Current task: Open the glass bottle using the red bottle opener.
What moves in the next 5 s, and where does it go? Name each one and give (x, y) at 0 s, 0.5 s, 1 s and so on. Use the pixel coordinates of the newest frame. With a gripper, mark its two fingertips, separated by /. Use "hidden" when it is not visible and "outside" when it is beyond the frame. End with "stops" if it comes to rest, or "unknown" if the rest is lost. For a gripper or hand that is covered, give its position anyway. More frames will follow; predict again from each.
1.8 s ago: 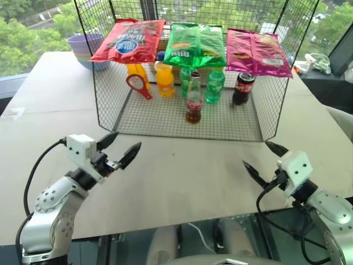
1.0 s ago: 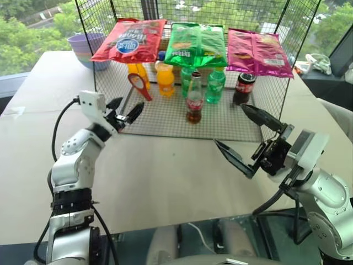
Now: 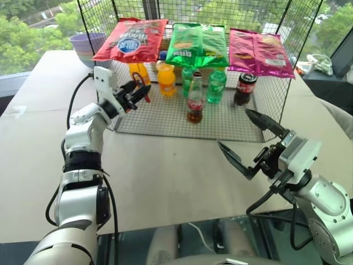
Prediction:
red bottle opener: (141, 86) (141, 87) (142, 82) (142, 82) (139, 87) (136, 92) (133, 96) (141, 96) (148, 97) (154, 101) (171, 109)
left gripper: (136, 82)/(151, 84) (136, 82)/(151, 86) (135, 84)/(153, 92) (134, 77)/(149, 84) (135, 81)/(145, 86) (135, 85)/(141, 88) (136, 88)/(138, 89) (143, 89)/(145, 91) (151, 91)/(153, 92) (156, 94)/(158, 96) (172, 101)/(174, 103)
right gripper: (217, 140)/(245, 109) (216, 140)/(244, 108) (216, 140)/(243, 108) (216, 141)/(243, 108) (215, 143)/(240, 114) (215, 146)/(237, 120) (215, 147)/(234, 125) (215, 146)/(235, 124) (215, 145)/(236, 123) (213, 145)/(233, 124) (198, 139)/(209, 128)

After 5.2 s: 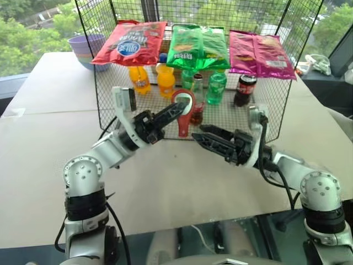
red bottle opener: (184, 110) (192, 114) (192, 116) (196, 125) (242, 120) (242, 121) (241, 122) (245, 121) (245, 116) (237, 112) (237, 112)
glass cola bottle: (196, 102) (196, 102) (196, 102) (196, 102) (197, 101) (200, 101) (201, 100) (204, 106) (211, 124) (215, 136) (216, 136)
metal bottle cap: (198, 76) (198, 76) (198, 76) (198, 76) (200, 75) (202, 75) (204, 75) (206, 79) (214, 96) (222, 109) (224, 110)
left gripper: (184, 102)/(186, 104) (192, 105)/(195, 108) (192, 108)/(195, 110) (179, 108)/(183, 110) (169, 98)/(186, 108) (183, 95)/(199, 108) (195, 92)/(211, 107) (201, 96)/(215, 108) (209, 112)/(222, 127) (216, 123)/(226, 140) (217, 123)/(227, 140)
right gripper: (191, 134)/(199, 127) (181, 130)/(196, 126) (182, 130)/(185, 128) (190, 139)/(192, 137) (247, 126)/(249, 125) (247, 127)/(249, 125) (246, 128)/(248, 126) (250, 126)/(252, 124) (248, 118)/(251, 116) (241, 112)/(243, 109) (241, 111)/(244, 107)

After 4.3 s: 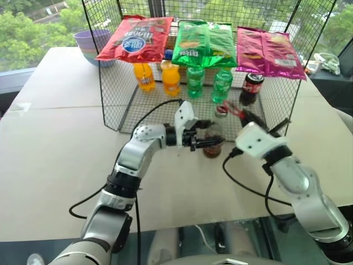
red bottle opener: (238, 112) (237, 112) (237, 112) (237, 112) (237, 112) (237, 113) (235, 113) (232, 114) (231, 113) (238, 100) (239, 137)
metal bottle cap: (222, 109) (223, 110) (224, 110) (226, 110) (226, 110) (226, 111) (224, 112) (222, 112) (221, 112) (191, 135) (140, 137)
left gripper: (215, 123)/(226, 140) (216, 123)/(226, 140) (217, 124)/(227, 140) (219, 124)/(228, 140) (220, 120)/(229, 134) (222, 117)/(229, 129) (222, 116)/(228, 127) (221, 121)/(227, 135) (221, 124)/(227, 138) (223, 123)/(229, 138) (220, 122)/(227, 135)
right gripper: (240, 112)/(243, 109) (241, 111)/(244, 108) (242, 110)/(244, 107) (243, 109)/(245, 105) (243, 110)/(245, 106) (243, 110)/(245, 107) (241, 110)/(243, 107) (239, 110)/(241, 107) (237, 109)/(240, 106) (242, 98)/(244, 94) (236, 144)/(239, 142)

